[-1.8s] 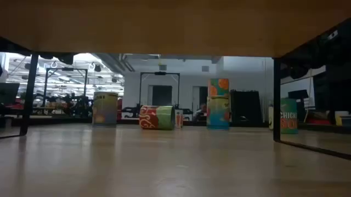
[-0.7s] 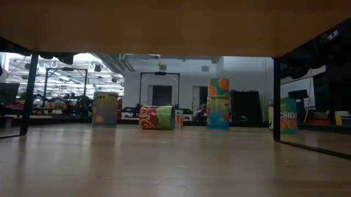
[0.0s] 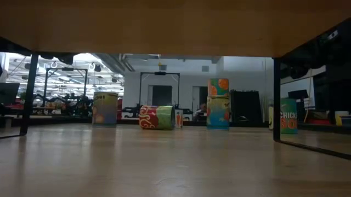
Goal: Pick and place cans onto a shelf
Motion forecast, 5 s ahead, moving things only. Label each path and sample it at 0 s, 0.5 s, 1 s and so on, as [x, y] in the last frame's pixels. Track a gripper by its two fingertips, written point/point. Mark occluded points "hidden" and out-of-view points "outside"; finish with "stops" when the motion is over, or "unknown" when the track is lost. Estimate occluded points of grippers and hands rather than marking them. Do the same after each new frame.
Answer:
left gripper: outside outside outside outside outside outside outside outside outside [108, 82]/[116, 78] [103, 89]/[111, 85]

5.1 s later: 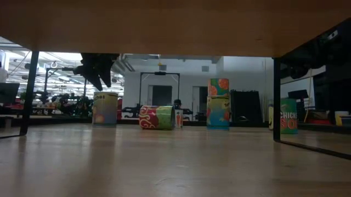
yellow and purple peaches can: [105, 109] [107, 109] [109, 109] [106, 109] [106, 109] [107, 105] [112, 86] [115, 56] hidden hidden hidden
left gripper: [101, 91]/[110, 87] [101, 96]/[108, 93] [101, 100]/[107, 98] [102, 100]/[105, 99] [102, 100]/[104, 99] [102, 94]/[104, 93] [105, 75]/[107, 74] outside outside outside outside

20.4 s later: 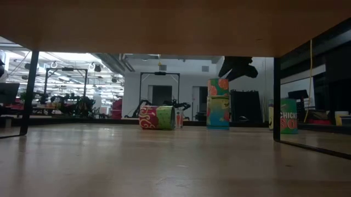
right gripper: [219, 77]/[224, 83] [219, 80]/[224, 85] [221, 83]/[224, 87] [222, 84]/[224, 87] [223, 85]/[225, 87] [224, 85]/[225, 86] outside outside outside outside outside

